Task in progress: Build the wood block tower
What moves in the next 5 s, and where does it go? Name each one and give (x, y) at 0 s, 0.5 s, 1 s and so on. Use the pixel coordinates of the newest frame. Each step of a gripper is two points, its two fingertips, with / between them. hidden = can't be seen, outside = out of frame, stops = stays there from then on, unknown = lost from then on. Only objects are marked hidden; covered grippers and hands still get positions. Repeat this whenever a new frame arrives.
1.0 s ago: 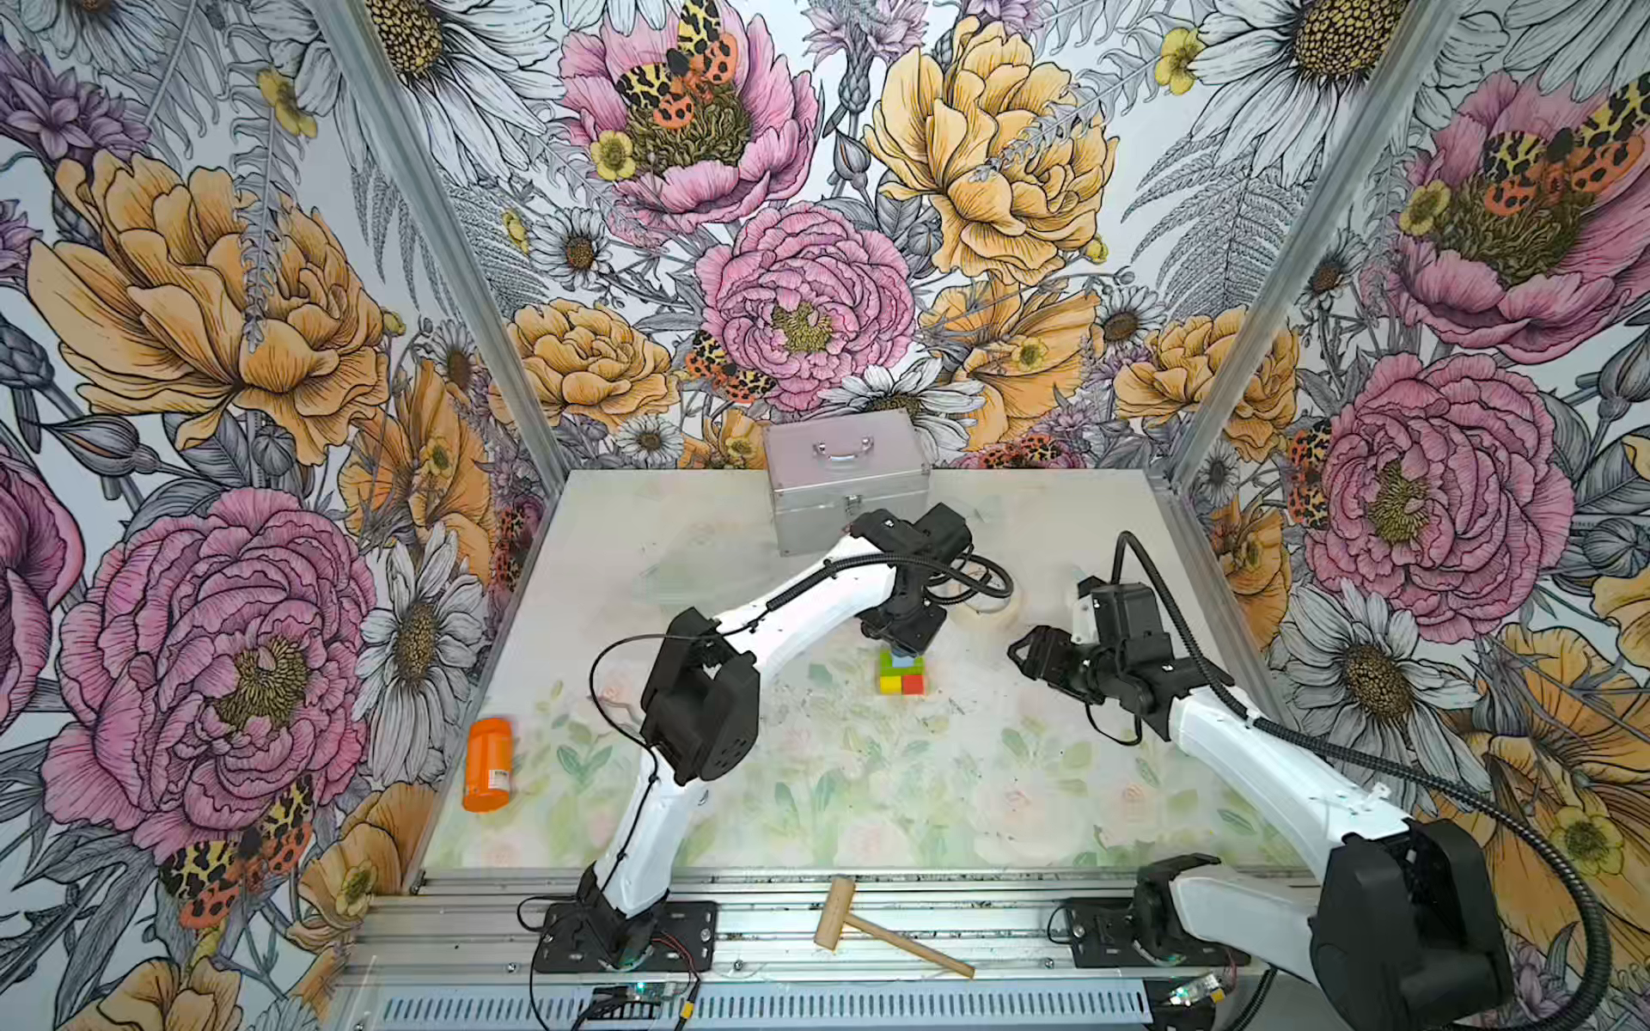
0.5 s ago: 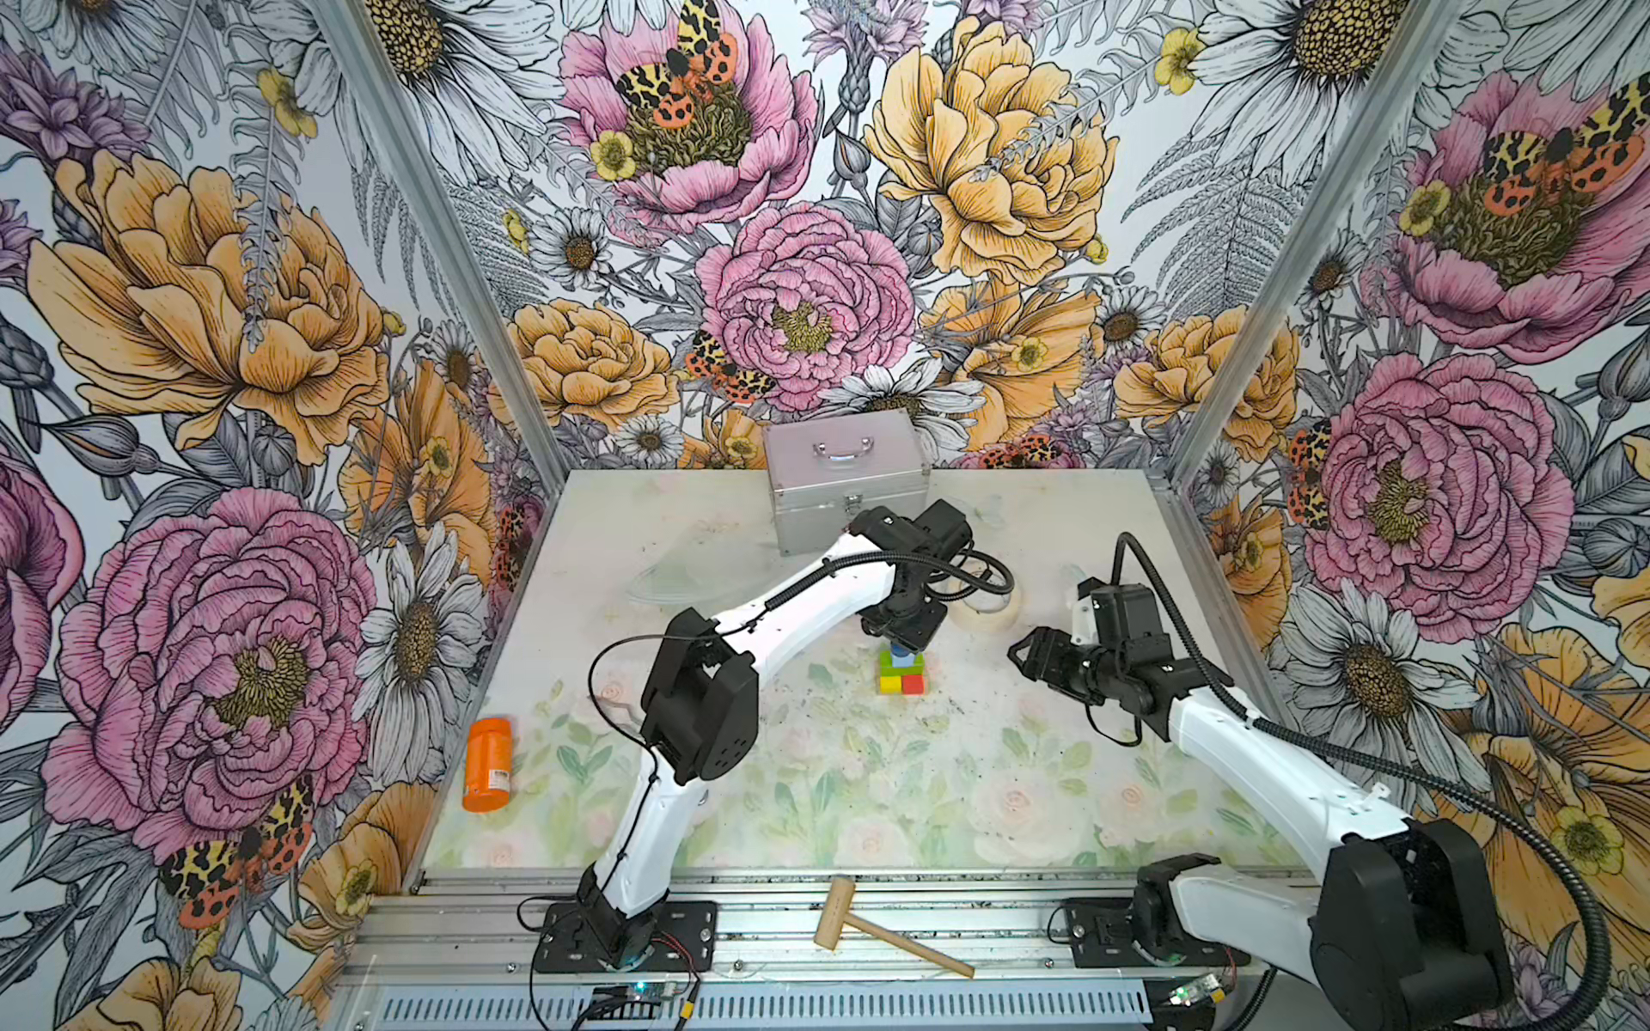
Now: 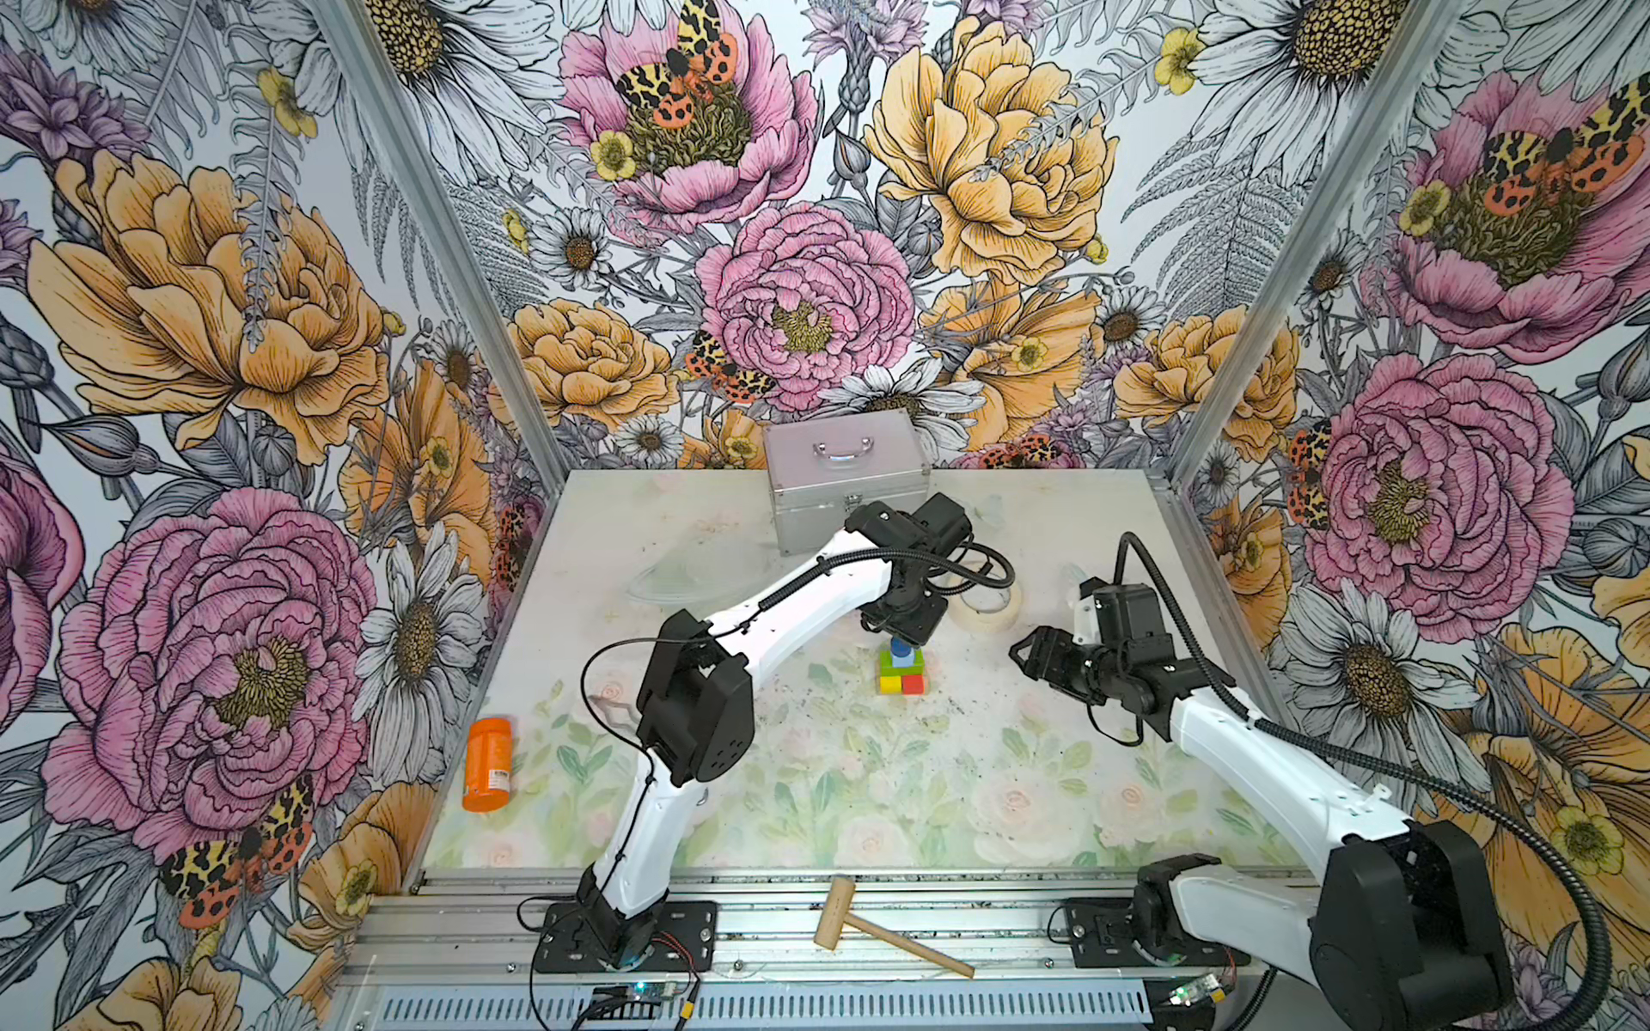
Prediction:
left gripper: (887, 639)/(915, 647) (868, 649)/(882, 640) (858, 657)/(860, 634) (882, 657)/(882, 637) (880, 655)/(882, 635) (882, 657)/(882, 637) (884, 656)/(884, 637) (887, 655)/(887, 637) (885, 654)/(885, 636) (864, 647)/(867, 626) (775, 638)/(793, 605)

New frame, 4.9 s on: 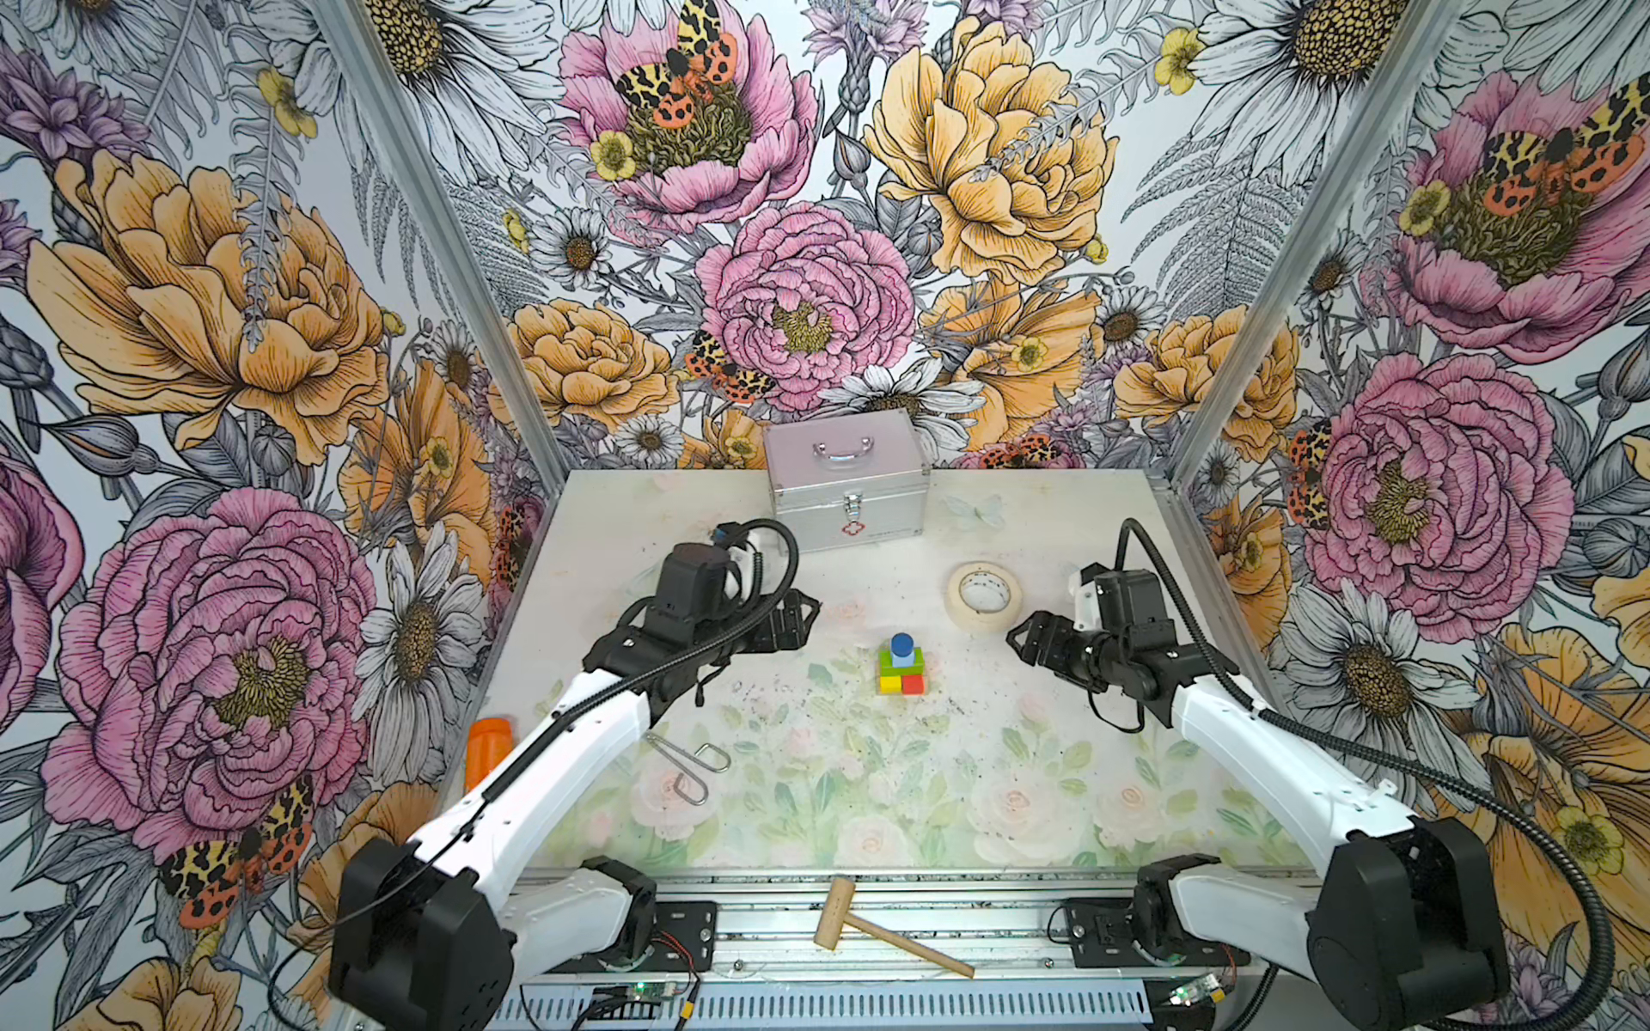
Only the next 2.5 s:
left gripper: (804, 637)/(820, 606) (657, 644)/(686, 603) (573, 633)/(649, 630) (584, 623)/(653, 611) (610, 606)/(679, 598) (615, 593)/(683, 587)
right gripper: (1011, 644)/(1016, 626) (1039, 613)/(1044, 590) (1074, 630)/(1097, 603) (1077, 613)/(1143, 610) stops

